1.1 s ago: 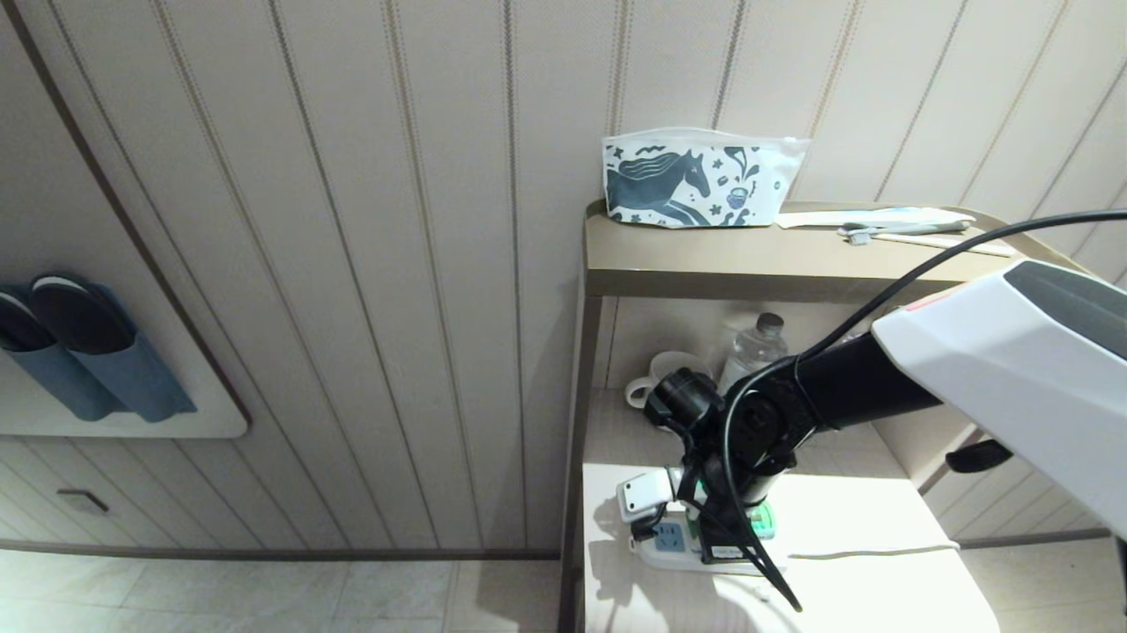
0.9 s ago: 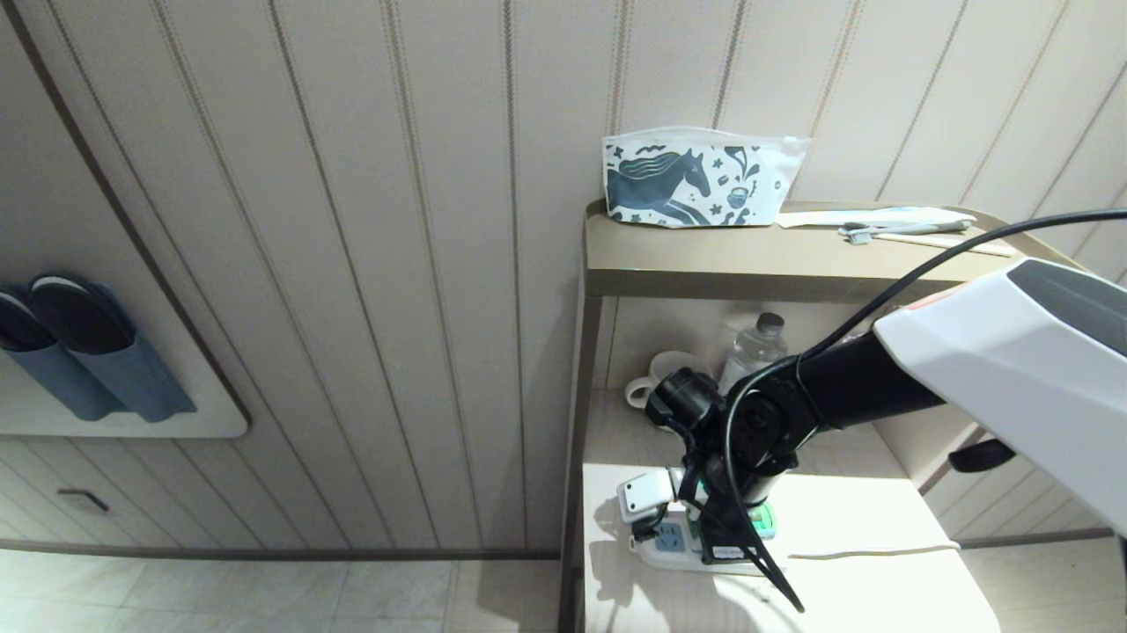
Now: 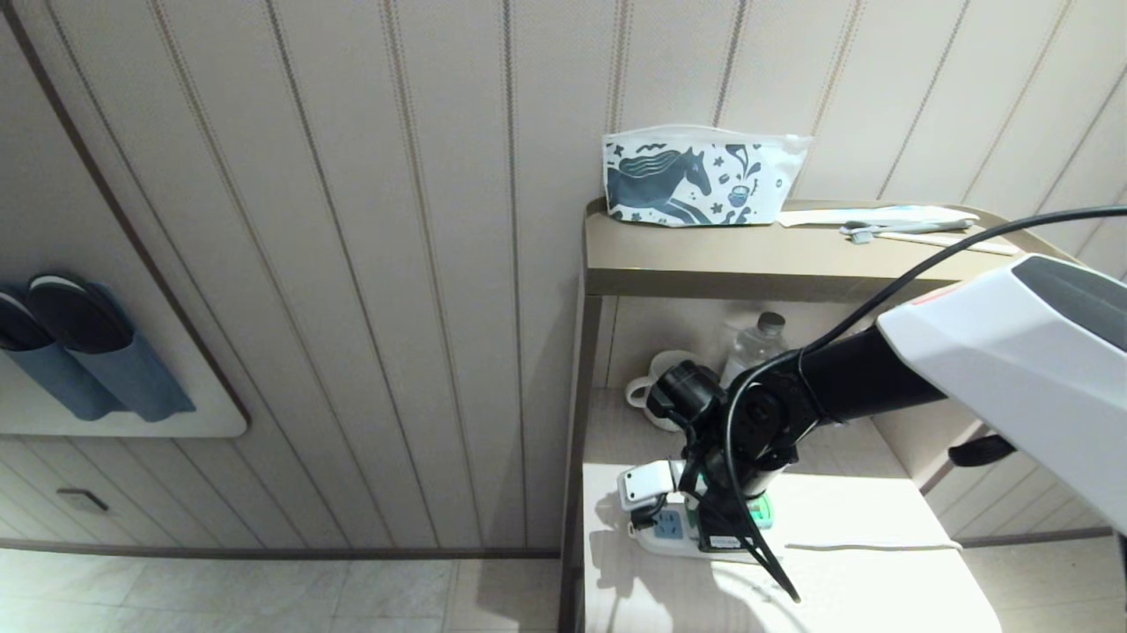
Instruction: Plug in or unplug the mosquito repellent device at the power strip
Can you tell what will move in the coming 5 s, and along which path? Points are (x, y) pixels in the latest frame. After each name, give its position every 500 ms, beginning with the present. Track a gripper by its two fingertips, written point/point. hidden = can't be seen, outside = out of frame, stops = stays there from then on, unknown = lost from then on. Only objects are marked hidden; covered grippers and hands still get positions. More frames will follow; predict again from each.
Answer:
robot's right gripper: (703, 548)/(691, 501) (700, 547)/(689, 499) (707, 551)/(689, 482) (698, 531)/(680, 451) (709, 524)/(689, 436) (725, 512)/(705, 416) (785, 518)/(771, 446) (848, 497)/(849, 493) (899, 503)/(902, 501) (884, 419)/(888, 417) (1050, 476)/(1056, 476)

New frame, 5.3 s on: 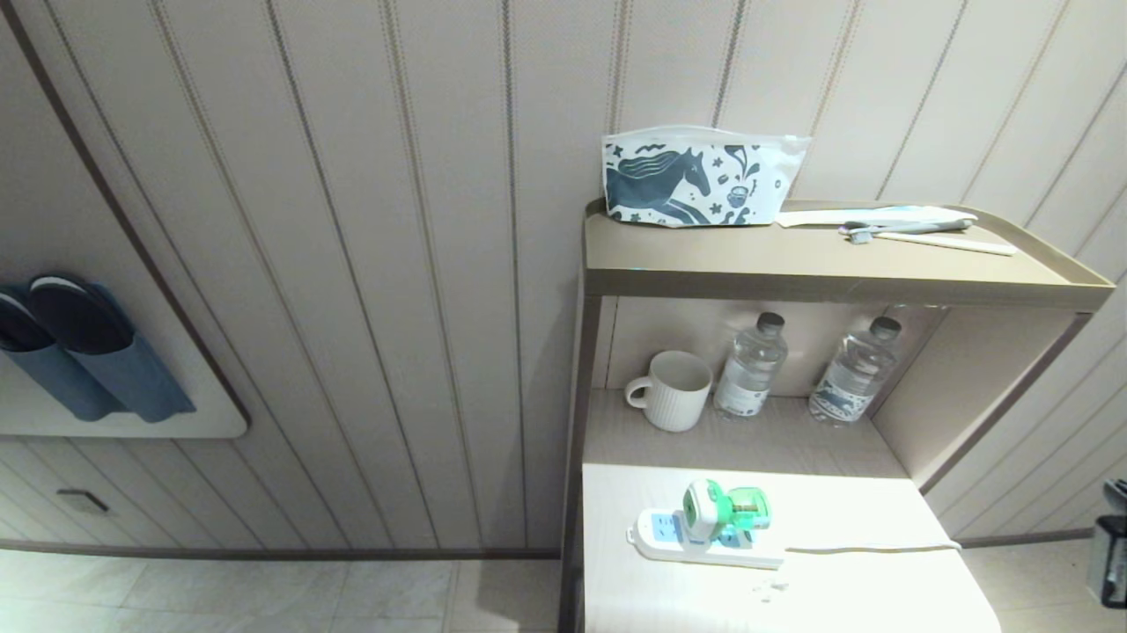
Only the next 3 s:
robot's right gripper: (1115, 491)/(1121, 491) outside outside outside outside stops

